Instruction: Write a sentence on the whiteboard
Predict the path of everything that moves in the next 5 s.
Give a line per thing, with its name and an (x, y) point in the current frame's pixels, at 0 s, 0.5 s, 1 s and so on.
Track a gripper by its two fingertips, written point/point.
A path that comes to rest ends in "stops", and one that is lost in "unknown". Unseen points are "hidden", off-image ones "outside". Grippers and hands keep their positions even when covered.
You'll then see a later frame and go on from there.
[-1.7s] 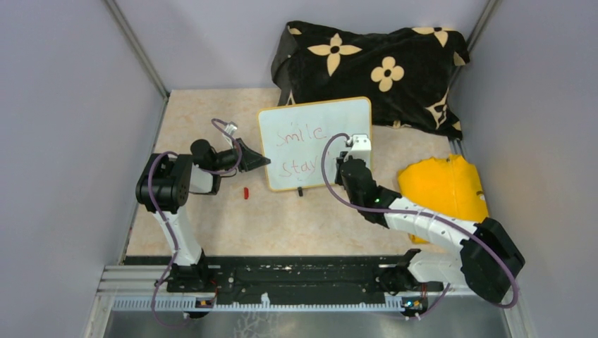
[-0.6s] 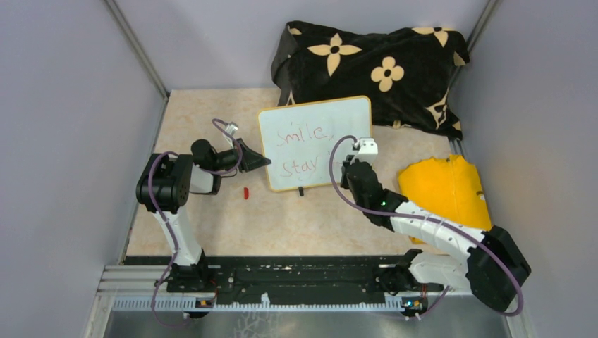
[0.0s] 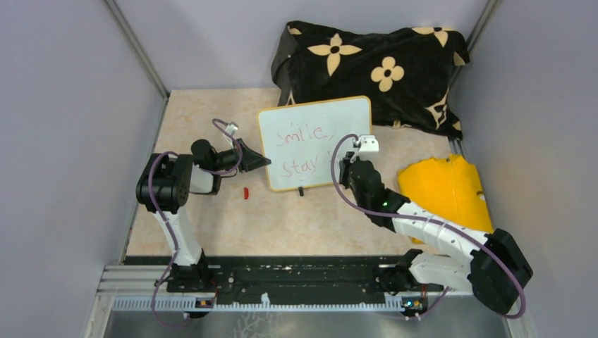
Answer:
robot's right gripper: (343, 161)/(345, 161) (344, 159)/(347, 159) (344, 160)/(347, 160) (347, 169)/(349, 169) (348, 161)/(351, 161) (349, 159)/(352, 160) (349, 160)/(352, 160) (352, 170)/(355, 170) (351, 165)/(353, 166) (350, 159)/(353, 159) (353, 154)/(355, 154)

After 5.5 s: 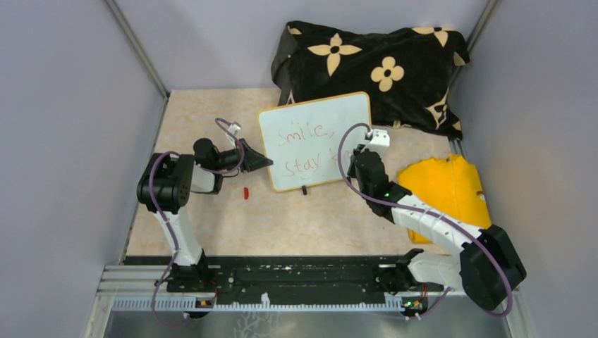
robot's right gripper: (354, 156)/(357, 156) (356, 162)/(359, 162) (359, 151)/(361, 151) (361, 140)/(364, 141) (363, 140)/(366, 140) (363, 146)/(366, 147) (364, 156)/(367, 156) (365, 158)/(367, 158) (363, 152)/(365, 152) (360, 153)/(362, 153) (361, 159)/(363, 160)

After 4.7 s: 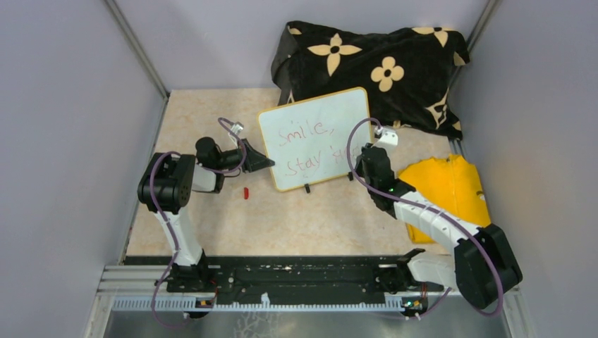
white marker pen: hidden hidden hidden hidden (372, 155) (350, 156) stops
robot's right gripper: (360, 157)/(362, 158) (363, 159)/(365, 160) (365, 156)/(368, 157) (366, 155)/(368, 155) (368, 152)/(371, 152) (345, 151)/(348, 151) stops

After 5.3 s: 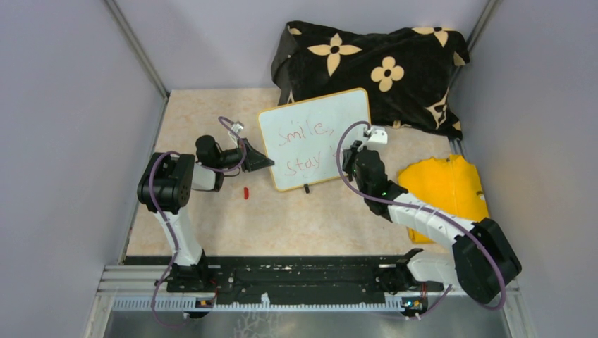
white marker pen: (349, 154) (353, 152) (368, 160) (373, 174) (376, 177) (375, 173) (374, 169) stops
robot's right gripper: (346, 150)/(349, 151) (351, 147)/(353, 147) (368, 153)/(371, 154) (374, 175)/(376, 175) (376, 172)/(379, 173) (372, 168)/(374, 169) (373, 163)/(375, 165) stops

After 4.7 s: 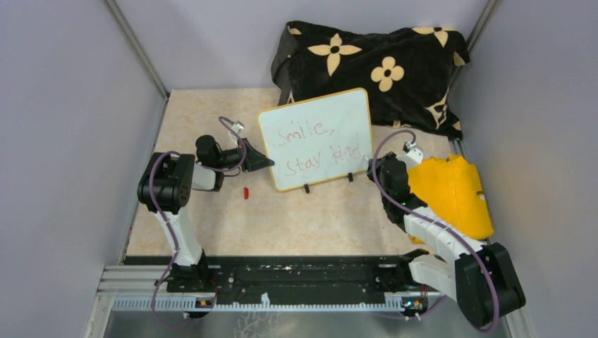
white marker pen: (373, 165) (373, 164) (374, 161) (372, 165) (366, 163) (364, 165) (366, 174) (368, 180) (369, 181) stops
robot's left gripper: (274, 162)/(274, 162) (274, 162)/(274, 162) (274, 161)/(274, 162) (271, 161)/(274, 166) (240, 148)/(252, 147) (212, 170)/(228, 155) (228, 187)/(250, 178) (226, 193)/(247, 188) (227, 190)/(249, 187) (209, 173)/(234, 167) (226, 176)/(250, 171)
robot's right gripper: (373, 160)/(374, 162) (373, 161)/(375, 162) (374, 157)/(376, 158) (372, 163)/(374, 164) (364, 165)/(366, 166) (362, 156)/(364, 157) (367, 174)/(370, 174) (366, 177)/(368, 177) (366, 178)/(368, 178) (370, 179)/(372, 179) (374, 177)/(376, 177)

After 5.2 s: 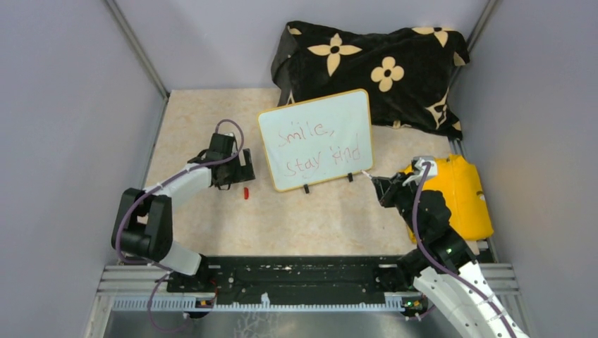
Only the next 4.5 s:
robot's left gripper: (230, 181)/(253, 176) (235, 185)/(254, 181) (237, 188)/(254, 188) (240, 189)/(254, 188) (240, 190)/(252, 189) (241, 191)/(249, 190) (242, 191)/(247, 191) (239, 192)/(247, 192) (242, 193)/(245, 193) (238, 198)/(238, 198)

